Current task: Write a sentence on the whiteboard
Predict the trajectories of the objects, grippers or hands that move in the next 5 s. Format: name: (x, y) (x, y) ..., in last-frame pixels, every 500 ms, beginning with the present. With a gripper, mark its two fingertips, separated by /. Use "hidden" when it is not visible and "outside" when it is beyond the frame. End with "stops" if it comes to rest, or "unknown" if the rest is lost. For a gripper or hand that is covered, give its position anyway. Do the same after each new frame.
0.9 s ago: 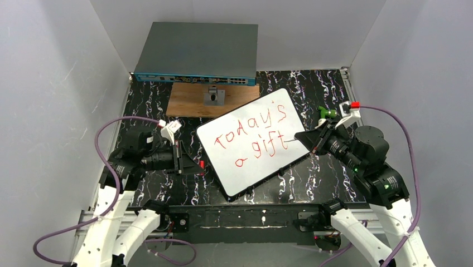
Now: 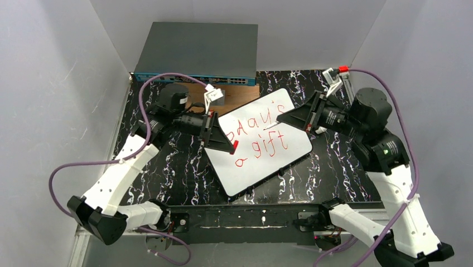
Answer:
white marker pen: (277, 124) (271, 132) (271, 133) (271, 133) (271, 133) (271, 133) (272, 133) (272, 131) (270, 131) (269, 131) (278, 144)
red marker cap: (235, 146) (244, 148) (249, 150) (252, 149) (255, 149) (258, 147) (262, 145) (263, 143) (263, 141) (261, 142) (270, 153)
robot's left gripper: (234, 149)/(234, 150) (244, 150)/(244, 151) (249, 152)/(249, 153) (253, 152)/(253, 153) (255, 151)/(255, 152) (257, 149)/(257, 149) (263, 145)/(263, 146) (263, 144)/(264, 145) (263, 141)/(264, 142) (265, 134)/(268, 136) (252, 116)/(265, 129)
robot's right gripper: (279, 117)/(280, 117) (269, 128)/(270, 129) (269, 130)/(270, 131) (269, 130)/(270, 131) (268, 130)/(270, 131) (268, 131)/(269, 132) (269, 130)/(270, 131) (267, 132)/(268, 132) (265, 131)/(267, 131) (264, 134)/(266, 134) (284, 139)/(285, 141)

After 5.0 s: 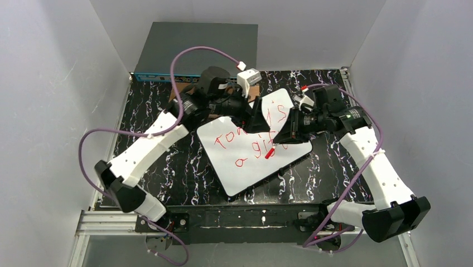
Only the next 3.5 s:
white marker pen: (277, 145) (294, 142) (315, 144) (319, 157) stops
red marker cap: (270, 153) (285, 149) (306, 150) (309, 163) (307, 163) (309, 166) stops
robot's left gripper: (260, 119)/(270, 129) (235, 116)/(251, 128) (178, 115)/(203, 118) (170, 127)/(195, 128) (166, 131)/(191, 132) (168, 126)/(193, 126) (158, 118)/(184, 117) unknown
robot's right gripper: (274, 141)/(276, 142) (292, 139)/(294, 140) (315, 142)/(316, 144) (317, 157)/(318, 159) (318, 154)/(326, 164) (328, 111)/(340, 124) (325, 101)/(337, 113) unknown

